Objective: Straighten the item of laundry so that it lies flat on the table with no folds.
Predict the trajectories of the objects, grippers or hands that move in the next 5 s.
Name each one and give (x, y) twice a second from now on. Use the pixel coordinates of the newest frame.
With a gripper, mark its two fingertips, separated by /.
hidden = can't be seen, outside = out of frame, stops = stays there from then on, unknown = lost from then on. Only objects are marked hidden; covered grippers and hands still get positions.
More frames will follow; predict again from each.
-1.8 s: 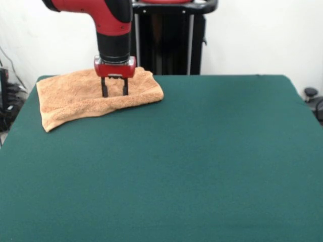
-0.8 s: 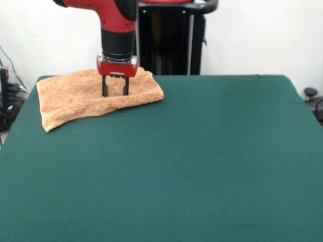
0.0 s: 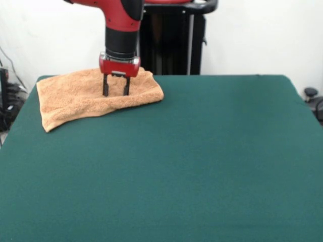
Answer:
gripper: (124, 98)/(110, 96) (124, 98)/(110, 96) (124, 98)/(110, 95) (125, 97)/(111, 94) (125, 97)/(111, 94) (131, 97)/(116, 94) (139, 98)/(124, 96) (146, 101)/(132, 99) (151, 103)/(136, 101) (152, 108)/(137, 106) (152, 108)/(137, 106)

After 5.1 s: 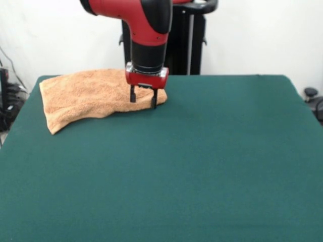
gripper: (152, 108)/(137, 106) (152, 108)/(137, 106) (143, 108)/(141, 107) stops

